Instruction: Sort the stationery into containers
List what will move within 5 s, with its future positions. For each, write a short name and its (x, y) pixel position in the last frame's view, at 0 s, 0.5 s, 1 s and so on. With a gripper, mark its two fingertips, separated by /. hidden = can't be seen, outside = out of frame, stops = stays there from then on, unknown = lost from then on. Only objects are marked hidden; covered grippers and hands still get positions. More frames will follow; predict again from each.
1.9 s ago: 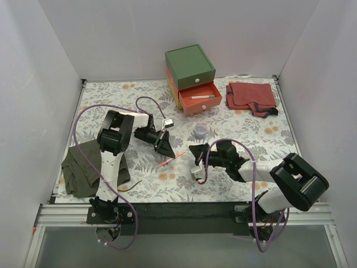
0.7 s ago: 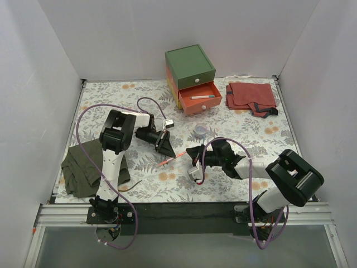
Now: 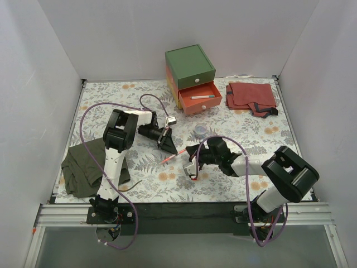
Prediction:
orange pen: (174, 156) (173, 156) (173, 156) (172, 161) (173, 172) (179, 182) (181, 185) (183, 188) (184, 189) (185, 189) hidden
robot's left gripper: (178, 154)/(178, 153) (178, 154)/(178, 153) (178, 154)/(178, 153) (177, 155)/(177, 155) (171, 160)/(172, 160) (161, 159)/(163, 162) (173, 166)/(179, 174) (178, 169)/(185, 177) (174, 182)/(180, 189) (177, 179)/(183, 187) (181, 182)/(188, 191)
robot's right gripper: (186, 149)/(186, 149) (185, 149)/(185, 149) (185, 149)/(185, 149) (185, 151)/(185, 151) (188, 156)/(188, 156) (191, 157)/(191, 157) (209, 148)/(209, 148) (223, 138)/(223, 138) (223, 142)/(223, 142) stops

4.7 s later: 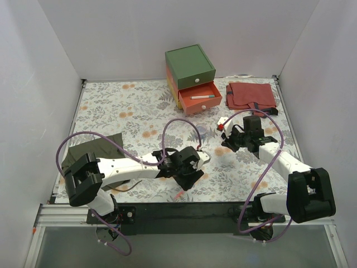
orange pen: (185, 189) hidden hidden (185, 176) (182, 162) (181, 156) stops
robot's left gripper: (184, 178)/(191, 186) (177, 185)/(184, 193) (181, 188)/(183, 191) (183, 191)/(184, 193) (178, 157)/(178, 158) (179, 158)/(179, 158) (178, 161)/(178, 161) stops
robot's right gripper: (222, 143)/(222, 143) (223, 146)/(223, 146) (223, 146)/(223, 146) (225, 148)/(225, 148) (218, 151)/(218, 151) (207, 143)/(207, 143) (200, 144)/(200, 144) (194, 144)/(194, 144) (194, 147)/(194, 147) stops

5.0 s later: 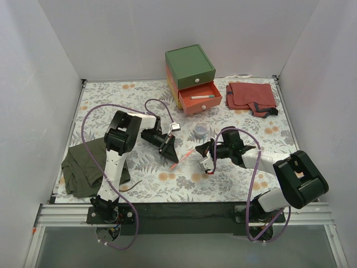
orange pen: (182, 159) (184, 156) (185, 151) (184, 153) (183, 155) (182, 156) (181, 157) (178, 163) stops
robot's left gripper: (178, 162)/(178, 162) (180, 159)/(180, 158) (182, 152)/(182, 151) (181, 152)/(181, 151) (180, 153)/(181, 152) (178, 156)/(178, 156) (178, 156)/(178, 156) (173, 164)/(174, 164) stops
robot's right gripper: (195, 148)/(195, 148) (195, 147)/(195, 147) (196, 144)/(196, 144) (196, 146)/(196, 146) (195, 147)/(195, 147) (193, 153)/(193, 153) (193, 154)/(193, 154) (190, 161)/(190, 161) stops

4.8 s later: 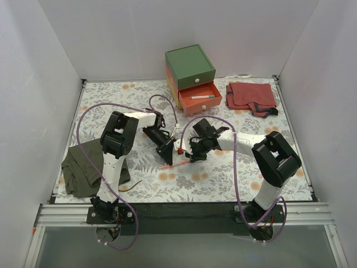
orange pen: (176, 165) (177, 164) (176, 164) (175, 162) (177, 155) (186, 130) (197, 100) (196, 99) (197, 97) stops
robot's left gripper: (171, 165)/(172, 165) (173, 164)/(174, 164) (174, 164)/(175, 164) (181, 159)/(182, 158) (177, 159)/(179, 158) (148, 126)/(152, 126) (149, 122)/(154, 122) (149, 120)/(154, 120) (149, 117)/(154, 117) (145, 114)/(151, 114) (139, 119)/(148, 118)
robot's right gripper: (191, 160)/(191, 160) (189, 160)/(189, 160) (189, 160)/(189, 160) (181, 163)/(181, 163) (185, 159)/(185, 159) (200, 123)/(200, 123) (211, 90)/(211, 90) (212, 87)/(212, 86) (213, 88)/(214, 80) (219, 100)/(219, 100) (216, 108)/(216, 108)

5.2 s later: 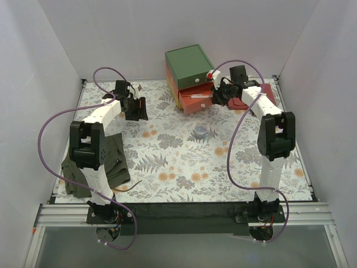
orange drawer: (198, 95) (192, 86) (191, 84) (190, 83) (190, 83) (190, 83) (190, 82) stops
robot's left gripper: (139, 120)/(147, 119) (139, 123)/(148, 122) (139, 122)/(148, 121) (137, 121)/(149, 120) (138, 123)/(151, 122) (138, 128)/(151, 126) stops
robot's right gripper: (213, 102)/(213, 102) (204, 91)/(204, 91) (199, 90)/(199, 90) (200, 97)/(213, 86) (196, 90)/(204, 86) (189, 81)/(200, 77) (192, 81)/(202, 77) (194, 81)/(198, 80) (193, 82)/(197, 81) (192, 82)/(197, 80) (191, 78)/(196, 76)

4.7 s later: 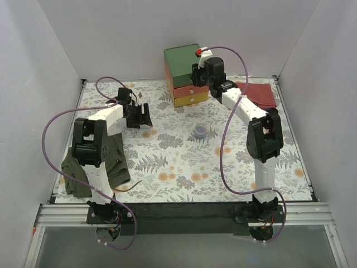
robot's left gripper: (140, 127)/(152, 125) (140, 127)/(152, 125) (140, 127)/(152, 125) (140, 123)/(152, 120) (152, 98)/(153, 98) (163, 88)/(163, 88) (170, 91)/(171, 91) (168, 105)/(172, 104) stops
robot's right gripper: (192, 77)/(196, 76) (190, 78)/(195, 76) (191, 79)/(191, 79) (189, 85)/(195, 83) (188, 78)/(194, 76) (196, 77)/(201, 76) (210, 77)/(217, 75) (197, 83)/(207, 80) (188, 79)/(196, 77) (190, 78)/(197, 76) (191, 79)/(199, 77)

